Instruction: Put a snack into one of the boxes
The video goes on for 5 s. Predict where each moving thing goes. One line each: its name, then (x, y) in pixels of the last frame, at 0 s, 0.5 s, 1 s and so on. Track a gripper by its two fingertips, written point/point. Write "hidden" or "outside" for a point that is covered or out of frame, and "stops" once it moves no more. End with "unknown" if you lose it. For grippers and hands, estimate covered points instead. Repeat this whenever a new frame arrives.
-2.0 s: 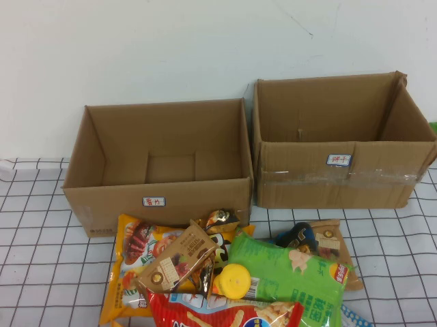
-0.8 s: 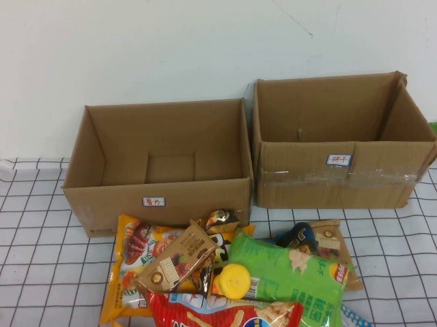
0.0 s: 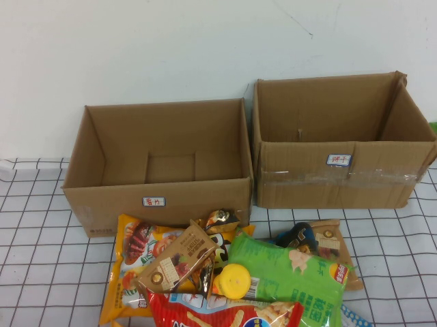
robot's right gripper: outside outside outside outside outside outside outside outside (326, 311)/(325, 308) outside/(241, 303) outside/(219, 322)

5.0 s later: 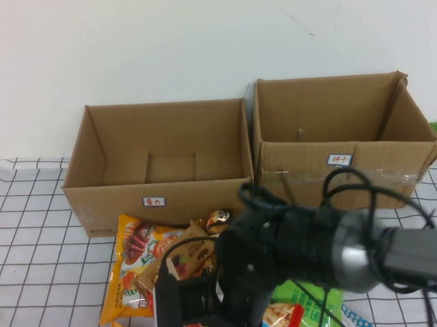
red shrimp cracker bag: (224, 322) (218, 302) (212, 283) (202, 241) (187, 166) (175, 109) (182, 129) (188, 158) stops
brown snack packet: (175, 262) (175, 282) (175, 302) (173, 317) (170, 322) (167, 326) stops
robot's right gripper: outside/(219, 322) outside/(212, 321) outside/(216, 317) (207, 218)/(207, 192) (180, 162)/(181, 140) (163, 106)/(164, 92) (169, 143)/(176, 112) (223, 88)/(224, 86) (369, 170)/(369, 169) outside outside

